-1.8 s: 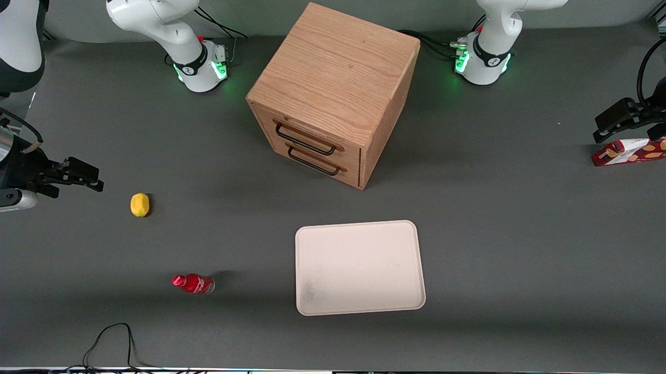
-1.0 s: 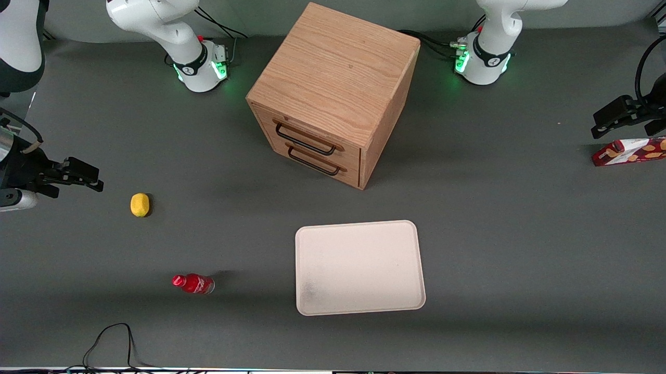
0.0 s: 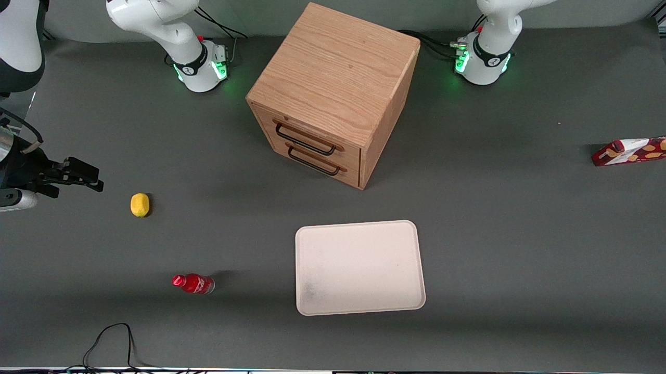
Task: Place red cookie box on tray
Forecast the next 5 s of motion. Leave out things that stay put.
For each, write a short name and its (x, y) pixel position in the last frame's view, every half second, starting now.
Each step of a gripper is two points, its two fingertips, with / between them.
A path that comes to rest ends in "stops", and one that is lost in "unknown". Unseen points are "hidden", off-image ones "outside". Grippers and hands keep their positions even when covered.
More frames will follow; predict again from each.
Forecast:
gripper: outside outside outside outside outside outside outside outside/(661, 121) (653, 154)/(644, 131) (644, 160)/(635, 137) (638, 155)/(634, 146)

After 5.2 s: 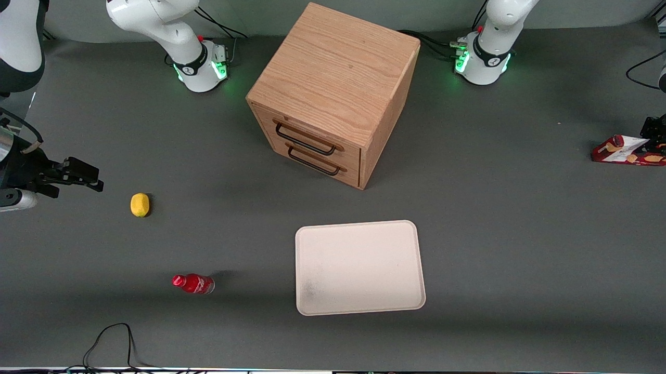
red cookie box: (634, 151) (650, 150) hidden hidden (664, 133) (622, 158) (537, 176) (476, 178) (438, 188) (422, 208) (416, 234)
gripper: (637, 153)/(636, 151) (658, 150)/(657, 149) outside outside outside (633, 168)/(635, 167) (526, 176)/(528, 175) (471, 176)/(473, 175) (429, 185)/(431, 185) (416, 207)/(418, 207) (410, 237)/(412, 237)

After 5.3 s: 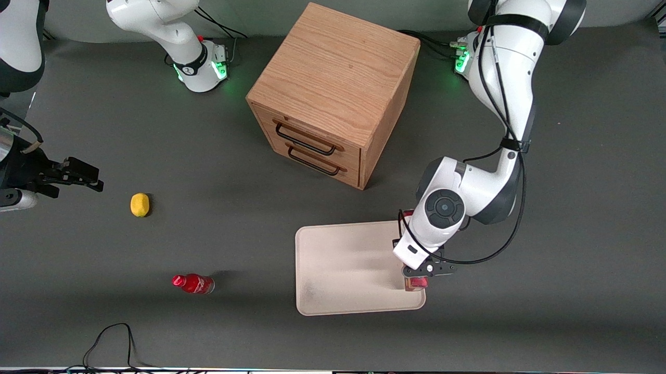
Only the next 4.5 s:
gripper: (411, 249)/(412, 249) (410, 256)/(411, 256) (408, 257)/(414, 257) (399, 260)/(429, 258) (419, 224)/(457, 220) (438, 156)/(484, 153) (528, 147)/(578, 142) (615, 136)/outside (597, 151)/(648, 149) (593, 144)/(643, 140)

